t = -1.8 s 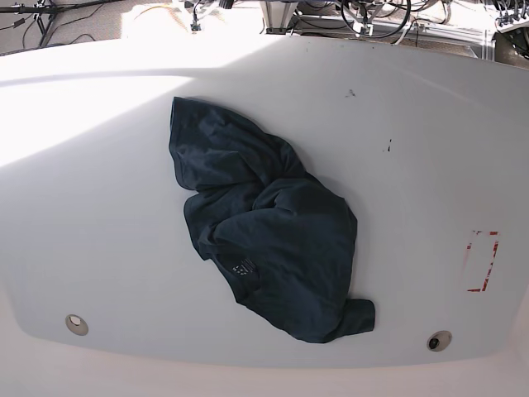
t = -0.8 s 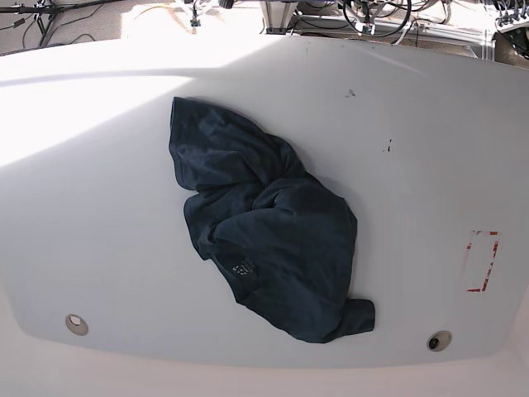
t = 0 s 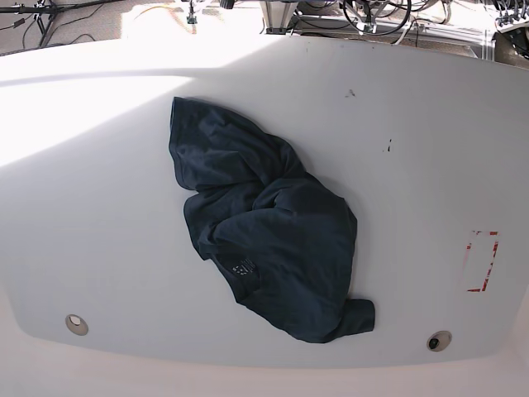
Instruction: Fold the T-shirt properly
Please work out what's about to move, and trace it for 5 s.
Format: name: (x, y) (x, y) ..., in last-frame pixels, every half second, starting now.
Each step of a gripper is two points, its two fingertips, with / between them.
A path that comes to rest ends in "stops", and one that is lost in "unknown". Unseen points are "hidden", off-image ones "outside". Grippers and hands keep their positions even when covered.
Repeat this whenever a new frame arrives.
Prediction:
robot's left gripper: (357, 11)/(346, 11) (358, 11)/(347, 11) (364, 0)/outside outside (378, 3)/(366, 2) outside (394, 2)/outside (397, 4)/(383, 1) (400, 8)/(386, 5) (409, 21)/(394, 18) (410, 35)/(395, 32)
robot's right gripper: outside outside outside outside outside outside outside outside outside outside/(166, 1) (173, 19)/(166, 19)

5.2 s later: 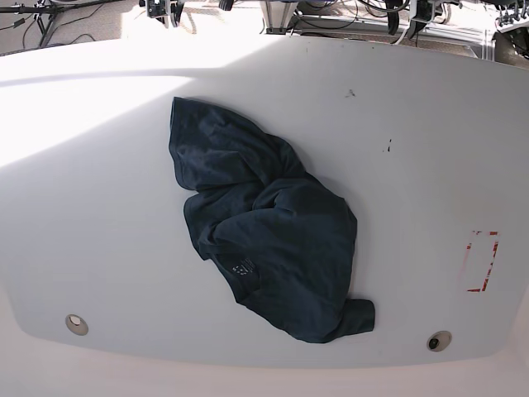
robot's left gripper: (410, 42)/(395, 38) (413, 61)/(398, 58) (416, 79)/(401, 76) (417, 89)/(400, 86) (418, 94)/(400, 91) (423, 105)/(398, 100) (423, 119)/(399, 114) stops
robot's right gripper: (173, 25)/(166, 26) (172, 40)/(166, 40) (172, 44)/(166, 44) (183, 57)/(157, 59) (193, 78)/(161, 82) (204, 103)/(172, 107) (179, 123)/(148, 122) (183, 142)/(151, 141) (201, 131)/(182, 133) (201, 131)/(174, 132) (220, 127)/(192, 130)

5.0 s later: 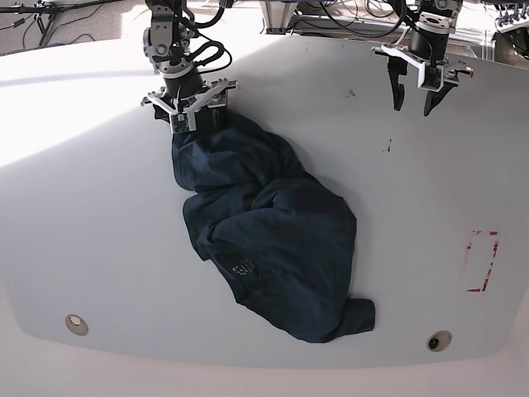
robot's left gripper: (426, 117)/(402, 113) (427, 118)/(402, 114) (427, 118)/(402, 114) (424, 130)/(399, 125) (427, 131)/(402, 126) (428, 131)/(403, 127) (430, 133)/(405, 129) (431, 137)/(406, 133) (431, 138)/(406, 134) (435, 139)/(410, 135) (439, 142)/(413, 138)
robot's right gripper: (220, 127)/(192, 130) (214, 133)/(208, 134) (214, 138)/(214, 138) (207, 151)/(207, 151) (219, 177)/(212, 179) (227, 179)/(201, 187) (236, 166)/(208, 177) (251, 151)/(224, 164) (252, 147)/(227, 158) (262, 144)/(241, 155) (258, 141)/(236, 152)

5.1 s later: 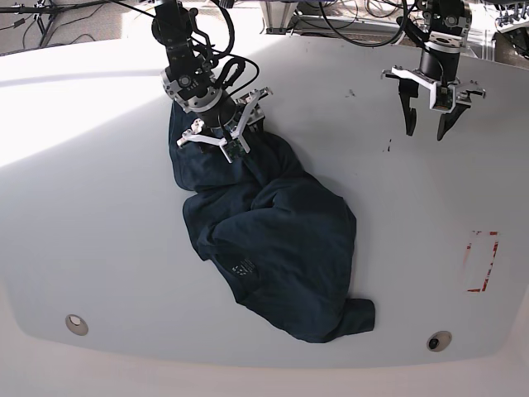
dark navy T-shirt: (269, 225) (269, 225) (270, 226) (272, 228) (278, 228) (285, 231) (281, 234) (273, 236) (266, 239) (258, 246) (259, 242)
robot's left gripper: (439, 142)/(413, 137) (439, 143)/(414, 139) (439, 143)/(413, 139) (439, 146)/(414, 142) (442, 148)/(417, 144) (442, 146)/(416, 143) (442, 149)/(417, 146) (419, 155)/(394, 148) (396, 180)/(370, 170) (412, 195)/(386, 187) (415, 194)/(388, 186)
robot's right gripper: (258, 141)/(236, 153) (259, 138)/(237, 150) (254, 147)/(245, 151) (249, 152)/(247, 152) (281, 149)/(279, 151) (303, 142)/(302, 143) (275, 162)/(273, 163) (218, 171)/(216, 172) (179, 214)/(177, 215) (160, 228)/(158, 228) (174, 215)/(171, 215)

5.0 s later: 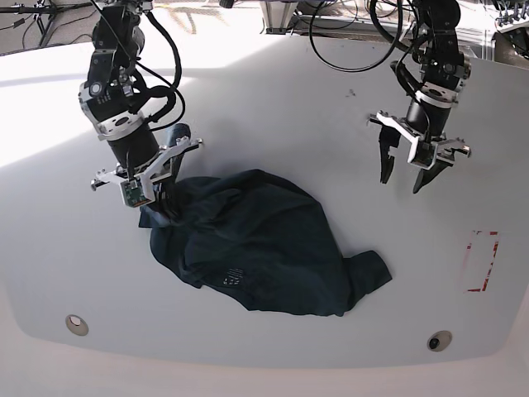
robot's left gripper: (415, 194)/(388, 186) (379, 240)/(349, 225) (383, 261)/(354, 251) (388, 263)/(361, 257) (395, 260)/(370, 257) (393, 267)/(368, 265) (380, 257)/(357, 255) (387, 260)/(364, 258) (386, 255)/(363, 255) stops
robot's right gripper: (174, 215)/(171, 215) (193, 196)/(191, 197) (201, 225)/(199, 226) (191, 259)/(189, 260) (187, 257)/(184, 258) (184, 250)/(182, 250) (188, 249)/(186, 249) stops

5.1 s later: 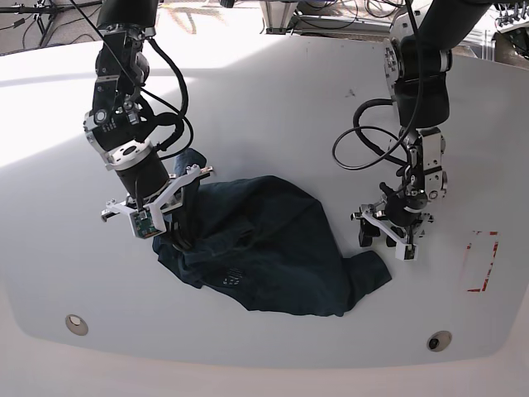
robot's left gripper: (390, 251)/(367, 251) (387, 255)/(364, 255) (374, 256)/(365, 256) (375, 255)/(374, 255) (384, 278)/(383, 278) (367, 267)/(350, 263) (364, 268)/(335, 261) (360, 260)/(332, 253) (360, 258)/(333, 252) (350, 253)/(324, 246) (344, 252)/(328, 249)
robot's right gripper: (187, 245)/(185, 246) (186, 244)/(184, 245) (187, 243)/(184, 243) (187, 242)/(185, 242) (188, 236)/(186, 237) stops

